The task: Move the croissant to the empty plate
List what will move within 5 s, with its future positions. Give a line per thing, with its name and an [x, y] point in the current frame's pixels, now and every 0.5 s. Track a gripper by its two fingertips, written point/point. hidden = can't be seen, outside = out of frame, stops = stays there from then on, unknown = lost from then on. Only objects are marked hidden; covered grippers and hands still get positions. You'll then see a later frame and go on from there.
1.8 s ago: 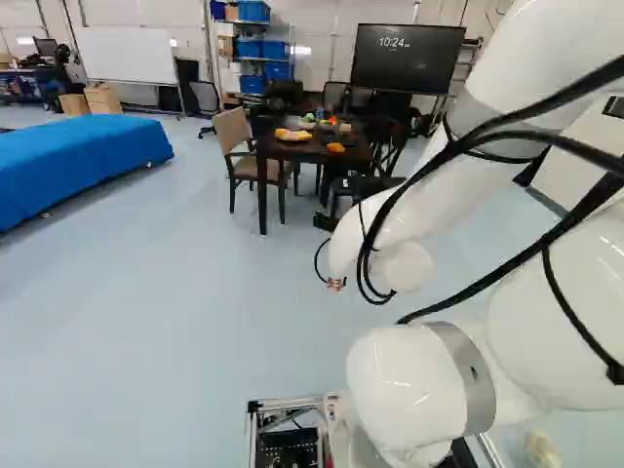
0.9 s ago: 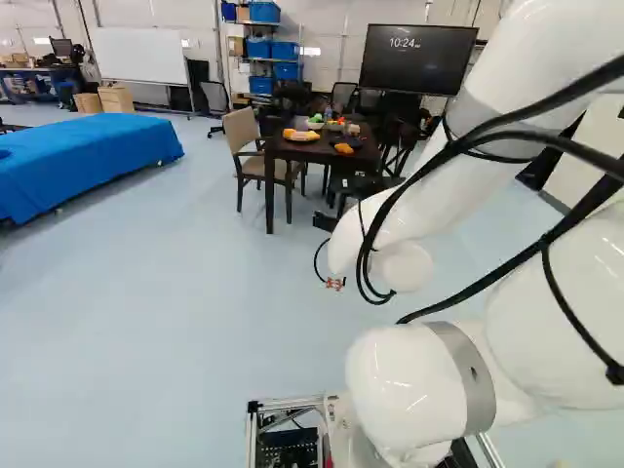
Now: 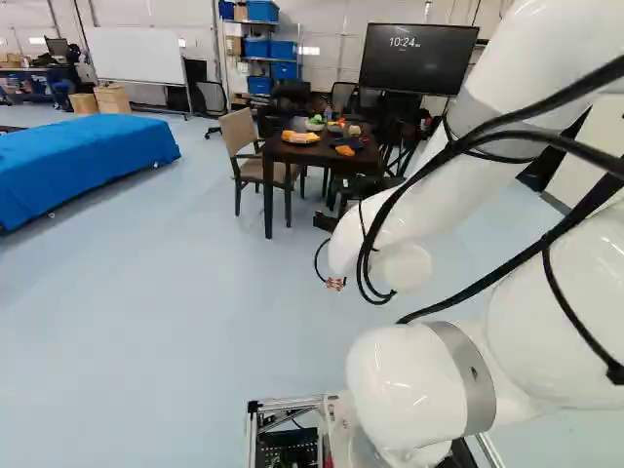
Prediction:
golden croissant: [345, 150] [347, 155] [349, 160] [352, 166] [353, 172] hidden [344, 191] [332, 200] [319, 212] [316, 222] [317, 225]

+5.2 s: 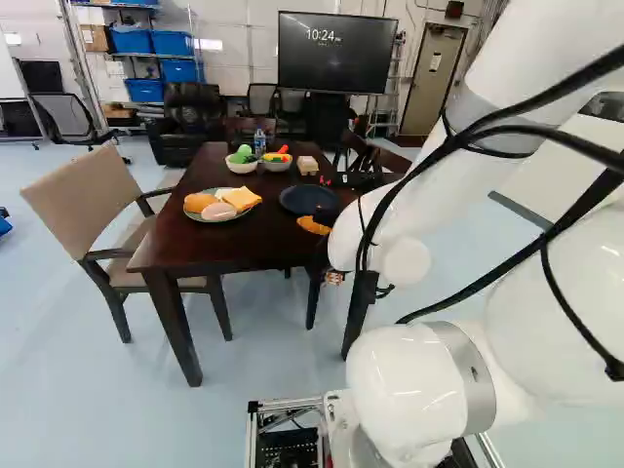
robot's right gripper: [322, 211]/[364, 211] [317, 203]/[358, 202] [313, 202]/[352, 201] [308, 203]/[346, 202] [303, 206]/[341, 204] [303, 211]/[342, 208] [306, 214]/[344, 210] [311, 227]/[347, 214] [317, 238]/[346, 218] [319, 236]/[346, 217] [323, 233]/[342, 210]

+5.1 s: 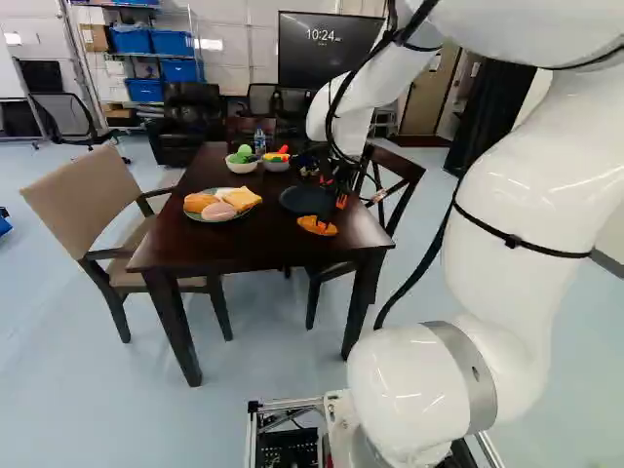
robot's right gripper: [323, 233]/[340, 209] [318, 224]/[333, 201] [311, 224]/[326, 201] [311, 226]/[326, 202] [310, 226]/[325, 202] [310, 235]/[325, 212] [310, 236]/[325, 212] [311, 238]/[325, 215] [311, 241]/[325, 219] stops

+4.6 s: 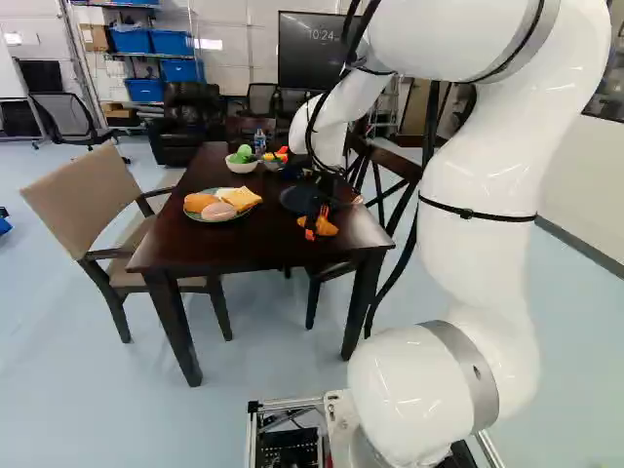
robot's right gripper: [311, 240]/[324, 220] [311, 238]/[322, 220] [312, 237]/[321, 221] [312, 236]/[320, 222] [312, 235]/[320, 221] [312, 235]/[320, 222] [312, 234]/[320, 221] [312, 234]/[319, 221] [312, 234]/[319, 221] [312, 233]/[319, 221] [313, 227]/[321, 214]

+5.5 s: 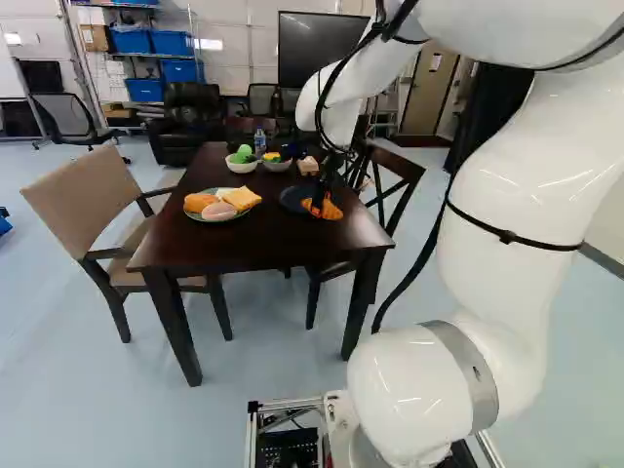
golden croissant: [322, 209] [327, 199] [328, 193] [325, 189] [324, 187] [323, 185] [320, 193] stops
robot's right gripper: [316, 218]/[324, 204] [322, 204]/[331, 192] [321, 199]/[332, 189] [319, 194]/[330, 186] [320, 189]/[331, 182] [317, 190]/[327, 184] [315, 197]/[325, 191] [315, 200]/[324, 193] [311, 199]/[329, 187] [312, 192]/[330, 180] [312, 182]/[330, 170]

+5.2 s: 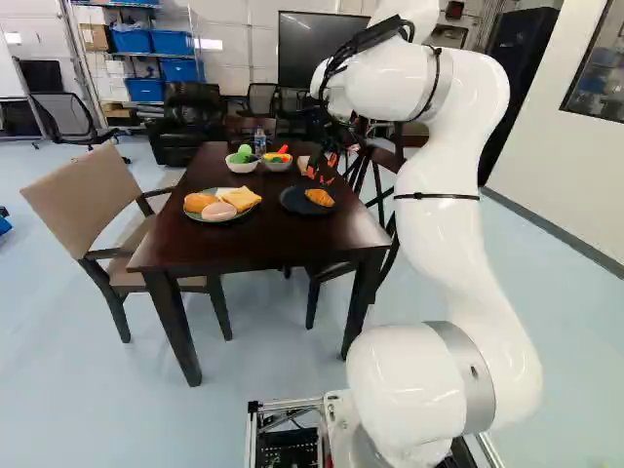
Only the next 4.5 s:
robot's right gripper: [312, 179]/[330, 167] [312, 171]/[330, 160] [312, 163]/[331, 152] [312, 163]/[331, 153] [312, 165]/[332, 154] [312, 167]/[334, 156] [313, 172]/[338, 159] [314, 178]/[343, 165] [317, 186]/[349, 175] [318, 194]/[354, 186]

